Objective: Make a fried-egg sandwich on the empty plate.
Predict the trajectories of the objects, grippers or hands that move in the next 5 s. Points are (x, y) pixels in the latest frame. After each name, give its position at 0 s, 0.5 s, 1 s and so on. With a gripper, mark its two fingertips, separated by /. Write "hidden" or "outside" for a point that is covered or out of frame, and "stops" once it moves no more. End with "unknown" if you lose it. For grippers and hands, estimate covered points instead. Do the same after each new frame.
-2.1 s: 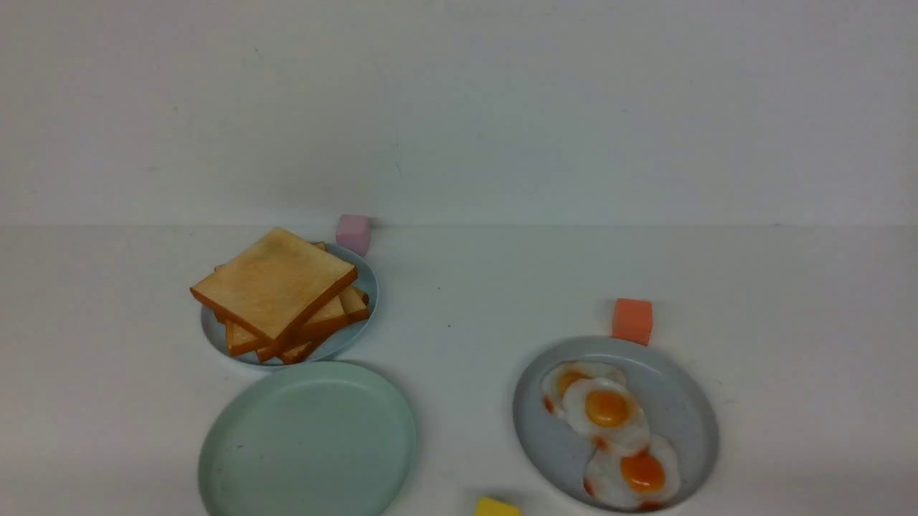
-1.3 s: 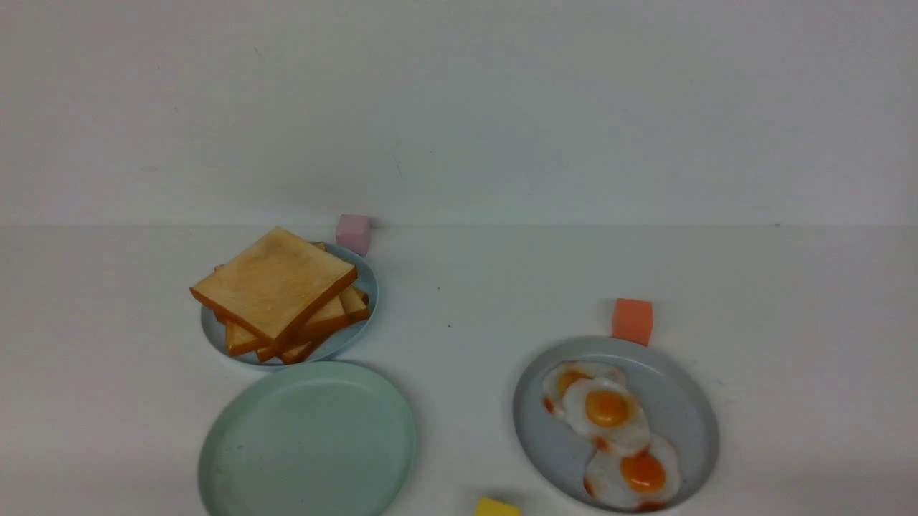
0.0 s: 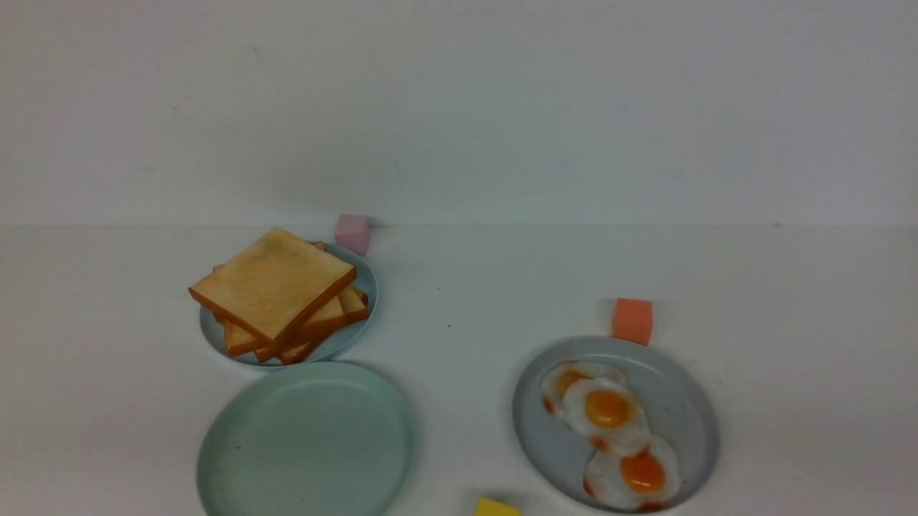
slice of toast: (274, 287) (274, 287) (274, 287) (274, 287) (274, 287) (274, 287) (273, 284) (273, 290) (288, 356) (310, 426) (310, 434)
robot's left gripper: outside outside (78, 366)/(111, 344) (162, 330)/(191, 311) (151, 293)/(178, 271) (184, 296)/(220, 269) (203, 293)/(224, 276) (198, 253)/(209, 247) (242, 312)/(248, 315) (272, 364)/(278, 370) (265, 359)/(283, 375)
robot's right gripper: outside outside outside (788, 459)/(818, 453) (680, 471)/(703, 452) (674, 477)/(697, 458) (674, 478)/(696, 459) (675, 483)/(698, 465) (685, 477)/(707, 457) (682, 471)/(705, 451) (680, 463)/(703, 444)

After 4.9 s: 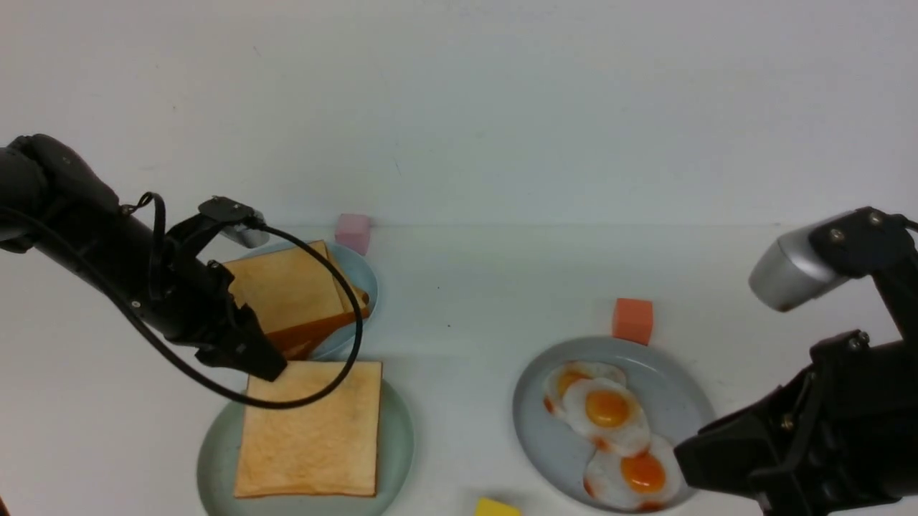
slice of toast: (311, 429) (307, 454) stops
fried egg: (605, 414) (605, 414) (605, 414) (605, 414) (605, 414) (597, 381) (364, 361) (338, 398) (311, 435) (306, 443) (306, 443)
robot's left gripper: (268, 361)/(280, 372) (253, 310)/(283, 325) (340, 311)/(359, 328) (312, 427)/(317, 432) (307, 436)/(312, 440) (281, 444)/(286, 449) (102, 467)/(109, 468) (103, 503)/(111, 504) (141, 373)/(149, 373) (170, 322)/(177, 317) (202, 340)/(237, 309)
robot's right gripper: (681, 467)/(704, 447) (665, 445)/(690, 430) (668, 379)/(694, 379) (634, 379)/(654, 382) (610, 398)/(629, 404) (618, 365)/(622, 366) (385, 339)/(391, 338) (321, 413)/(331, 411) (355, 330)/(390, 314) (544, 198)/(593, 174) (538, 364)/(567, 319)

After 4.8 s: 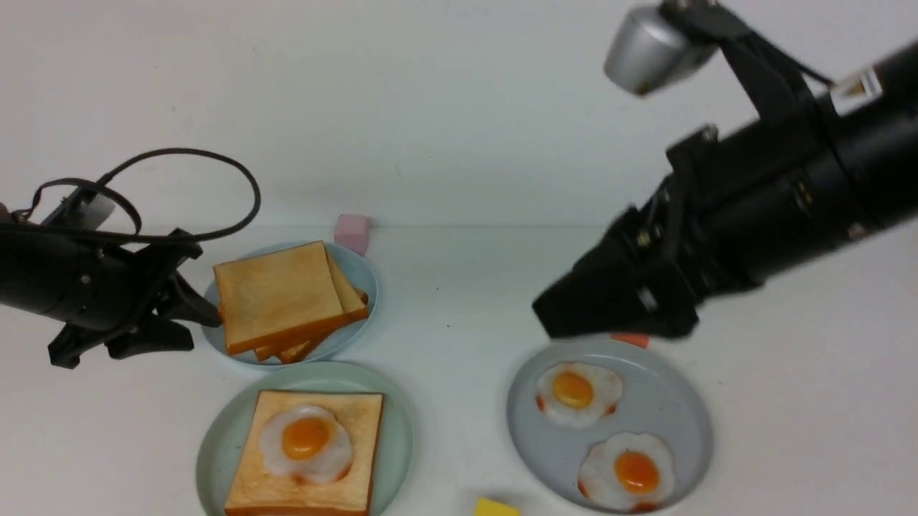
slice of toast: (280, 297) (287, 293) (294, 290) (325, 338) (313, 403) (306, 420) stops
robot's left gripper: (194, 338)/(219, 316) (230, 332)/(262, 301) (247, 321)/(257, 314) (270, 340)/(272, 339) (249, 440)/(251, 439) (233, 449)/(252, 443) (178, 387)/(225, 367) (323, 441)/(324, 441) outside outside outside
robot's right gripper: (546, 317)/(582, 279) (541, 383)/(568, 335) (546, 397)/(571, 347) (545, 395)/(571, 347) (554, 397)/(579, 348) (553, 395)/(579, 345) (599, 361)/(610, 346) (781, 383)/(781, 383) (857, 474)/(858, 474) (857, 494)/(858, 493) (857, 495)/(859, 494)

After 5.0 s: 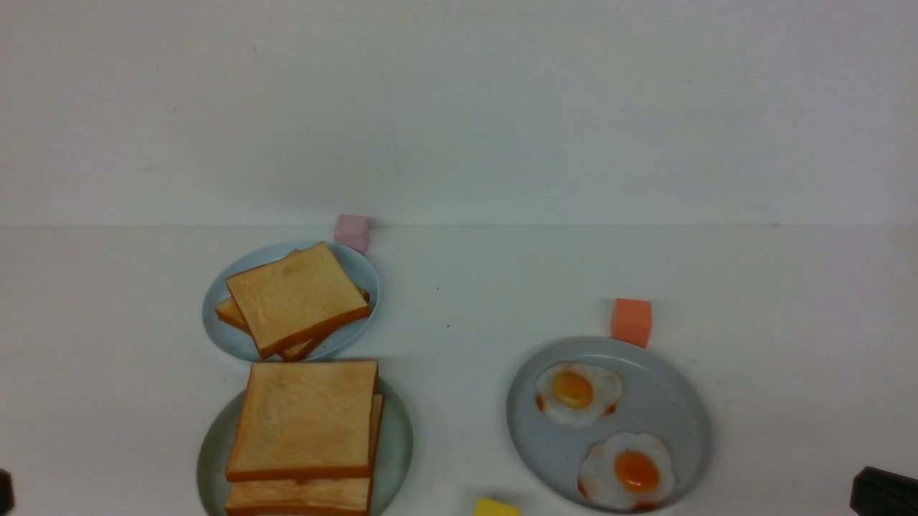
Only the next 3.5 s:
robot's right gripper: (857, 495)/(859, 494) (857, 495)/(859, 493) (857, 495)/(859, 493) (860, 497)/(864, 494) outside outside stops

